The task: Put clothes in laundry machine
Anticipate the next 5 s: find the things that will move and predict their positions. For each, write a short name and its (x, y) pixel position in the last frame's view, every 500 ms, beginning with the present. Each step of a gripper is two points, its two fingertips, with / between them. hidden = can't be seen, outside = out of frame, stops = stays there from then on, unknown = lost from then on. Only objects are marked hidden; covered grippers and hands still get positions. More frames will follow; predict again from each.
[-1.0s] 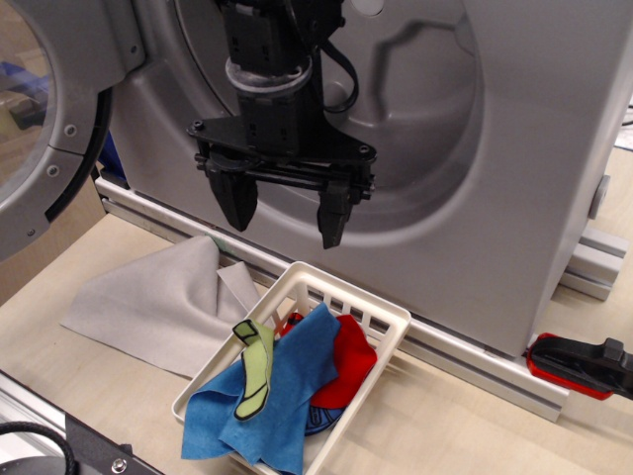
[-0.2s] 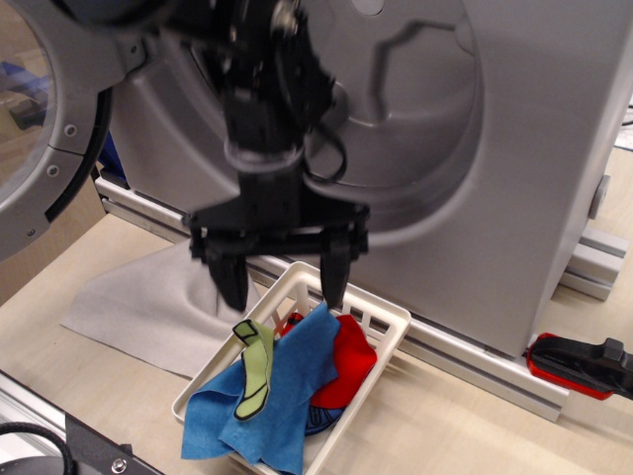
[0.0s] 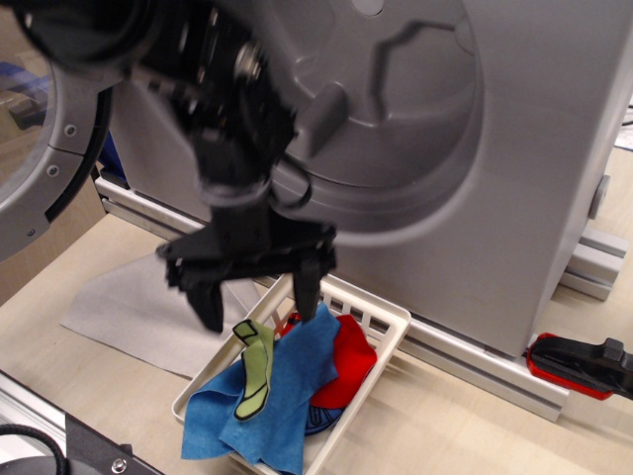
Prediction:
blue cloth: (269, 395) (265, 396) (261, 397) (263, 390) (264, 393) (258, 353) (269, 236) (293, 200) (315, 170) (332, 160) (346, 150)
light green sock: (255, 368) (246, 373) (236, 377) (249, 373) (258, 359) (244, 311) (244, 194) (273, 162) (302, 134) (320, 127) (337, 123)
white plastic laundry basket: (293, 372) (286, 370) (280, 368) (278, 365) (291, 365) stops
black robot gripper: (214, 331)/(307, 319) (219, 359)/(311, 351) (225, 387)/(315, 383) (242, 388)/(318, 380) (252, 372)/(302, 372) (245, 329)/(280, 333) (248, 213)/(288, 225) (280, 175)/(313, 184) (308, 143)/(336, 149) (323, 135)/(351, 140) (336, 130)/(364, 134)

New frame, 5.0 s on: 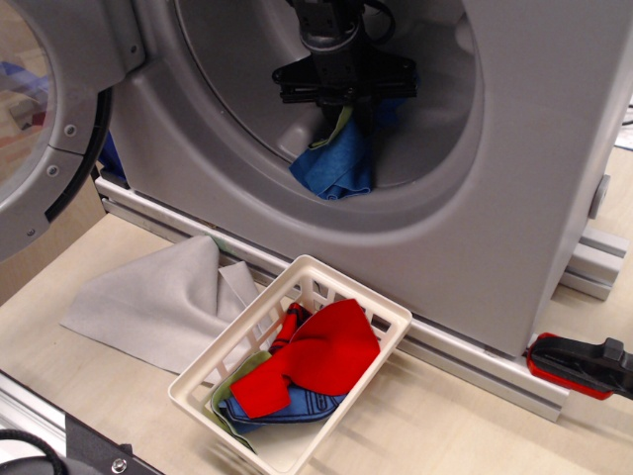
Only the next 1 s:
light green sock: (337, 123) (331, 125) (319, 125)
black robot gripper: (336, 130)/(364, 134) (306, 152)/(359, 159) (267, 188)/(336, 199)

